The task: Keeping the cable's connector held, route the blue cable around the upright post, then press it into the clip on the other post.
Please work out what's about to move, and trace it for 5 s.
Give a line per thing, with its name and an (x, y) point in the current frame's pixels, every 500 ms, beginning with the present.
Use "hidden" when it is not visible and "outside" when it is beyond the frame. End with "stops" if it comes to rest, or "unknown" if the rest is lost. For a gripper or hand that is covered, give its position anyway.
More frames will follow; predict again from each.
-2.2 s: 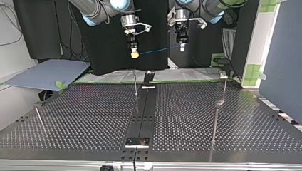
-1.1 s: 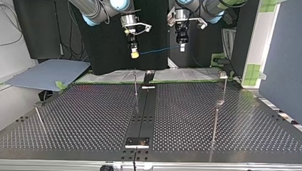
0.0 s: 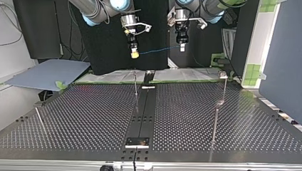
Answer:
blue cable: (174, 48) (174, 47) (175, 46) (175, 46) (175, 46) (177, 48) (181, 53) (184, 63) (188, 74) (197, 85) (206, 94)
robot's left gripper: (182, 49) (182, 48) (183, 46) (183, 46) (183, 46) (184, 49) (192, 53) (195, 67) (205, 80) (225, 95) (241, 103)
robot's right gripper: (135, 54) (136, 54) (137, 51) (137, 51) (137, 51) (139, 56) (140, 65) (142, 73) (144, 82) (147, 93) (149, 107)

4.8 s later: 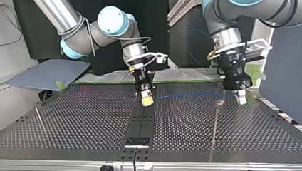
blue cable: (204, 91) (209, 98) (211, 105) (206, 110) (203, 112) (200, 113) (198, 110) (197, 107) (196, 103) (195, 99) (194, 96)
robot's left gripper: (243, 101) (247, 111) (251, 122) (236, 127) (230, 129) (225, 128) (221, 127) (216, 121) (211, 118) stops
robot's right gripper: (148, 100) (148, 113) (151, 117) (150, 119) (144, 122) (148, 115) (154, 105) (154, 100) (154, 92) (153, 81) (151, 75)

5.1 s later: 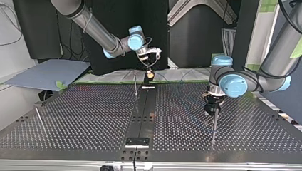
blue cable: (193, 96) (193, 94) (191, 93) (190, 92) (189, 91) stops
robot's left gripper: (210, 117) (211, 117) (212, 117) (212, 117) (212, 117) (213, 117) (214, 115) (215, 112) (213, 110) (212, 107) (213, 107)
robot's right gripper: (151, 73) (148, 66) (143, 60) (138, 58) (132, 55) (128, 57) (126, 59) (122, 58) (120, 52) stops

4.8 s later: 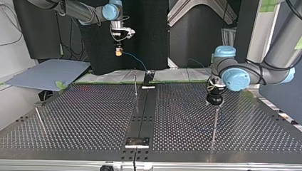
robot's left gripper: (213, 106) (214, 105) (224, 107) (226, 105) (225, 101) (235, 99) (243, 104) (243, 112) (236, 110) (224, 108) (224, 108)

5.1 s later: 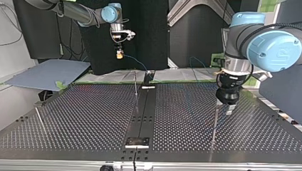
robot's left gripper: (224, 107) (227, 105) (225, 105) (211, 106) (189, 101) (183, 96) (180, 101) (190, 103) (190, 107) (192, 107) (188, 100)

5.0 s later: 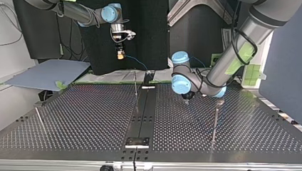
robot's left gripper: (189, 100) (188, 95) (185, 91) (178, 89) (172, 84) (163, 79) (154, 73) (145, 69) stops

